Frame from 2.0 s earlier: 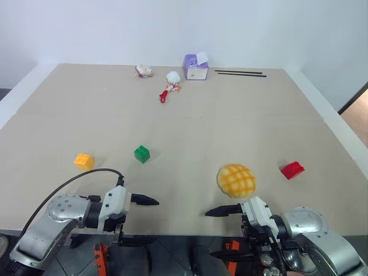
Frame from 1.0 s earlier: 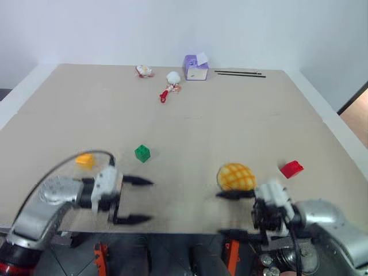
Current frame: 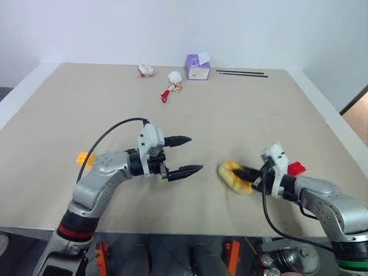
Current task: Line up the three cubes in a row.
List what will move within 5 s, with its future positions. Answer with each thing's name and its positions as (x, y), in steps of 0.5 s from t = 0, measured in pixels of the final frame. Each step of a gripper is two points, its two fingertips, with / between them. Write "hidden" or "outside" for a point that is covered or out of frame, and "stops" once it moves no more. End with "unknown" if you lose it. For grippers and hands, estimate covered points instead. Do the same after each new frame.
round waffle-patterned bread: (237, 178) (299, 138) (335, 156) (335, 157) (333, 158) (333, 158) (333, 157) (331, 155) (333, 158) stops
red cube: (293, 170) (293, 170) (293, 170) (293, 170) (293, 170) (293, 170) (281, 169) (233, 166) (222, 177) (220, 179) (220, 179)
left gripper: (192, 139)/(204, 166) (217, 130)/(231, 156) (238, 129)/(252, 156) (237, 132)/(250, 159) (234, 136)/(246, 164) (235, 137)/(247, 165) (228, 139)/(238, 167) (194, 151)/(200, 179) (177, 160)/(180, 189) (169, 155)/(177, 184) (144, 140)/(162, 156)
right gripper: (238, 167)/(231, 170) (302, 129)/(297, 130) (338, 147)/(333, 150) (318, 147)/(304, 151) (293, 149)/(270, 155) (299, 163)/(275, 167) (281, 162)/(270, 166) (233, 158)/(222, 169) (217, 169)/(213, 183) (209, 166)/(209, 189) (203, 139)/(199, 164)

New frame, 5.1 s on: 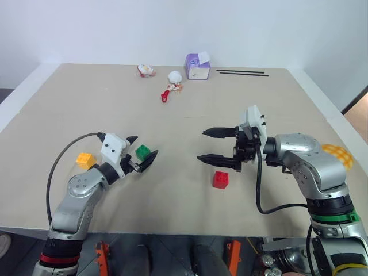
green cube: (142, 154) (142, 154) (151, 160) (176, 170) (188, 176) (190, 180) stops
left gripper: (138, 136)/(158, 150) (144, 145)/(160, 158) (154, 153)/(162, 161) (183, 165)/(186, 176) (197, 172)/(198, 184) (198, 173)/(200, 188) (190, 158)/(197, 182) (145, 110)/(165, 125) (108, 131)/(129, 141) (79, 149)/(101, 154) (83, 153)/(103, 157)
right gripper: (202, 133)/(197, 157) (197, 135)/(192, 160) (208, 140)/(203, 167) (224, 151)/(219, 180) (229, 154)/(224, 183) (229, 153)/(224, 181) (227, 148)/(222, 177) (214, 129)/(208, 159) (192, 132)/(187, 162) (175, 134)/(171, 163) (176, 131)/(171, 161)

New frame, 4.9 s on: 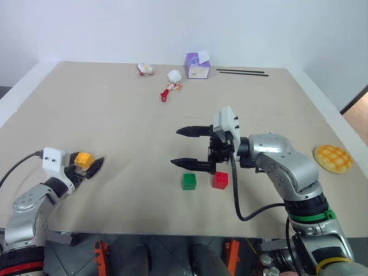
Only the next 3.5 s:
yellow cube: (85, 162) (85, 161) (111, 166) (144, 174) (158, 180) (158, 182) stops
left gripper: (83, 152)/(104, 157) (86, 154)/(99, 155) (117, 160)/(125, 166) (154, 169)/(157, 179) (169, 176)/(170, 188) (167, 166)/(170, 179) (163, 137)/(171, 152) (144, 105)/(162, 113)
right gripper: (176, 132)/(170, 161) (177, 131)/(172, 159) (192, 134)/(186, 163) (210, 138)/(202, 167) (216, 139)/(209, 169) (215, 138)/(207, 167) (218, 133)/(208, 160) (229, 119)/(212, 136)

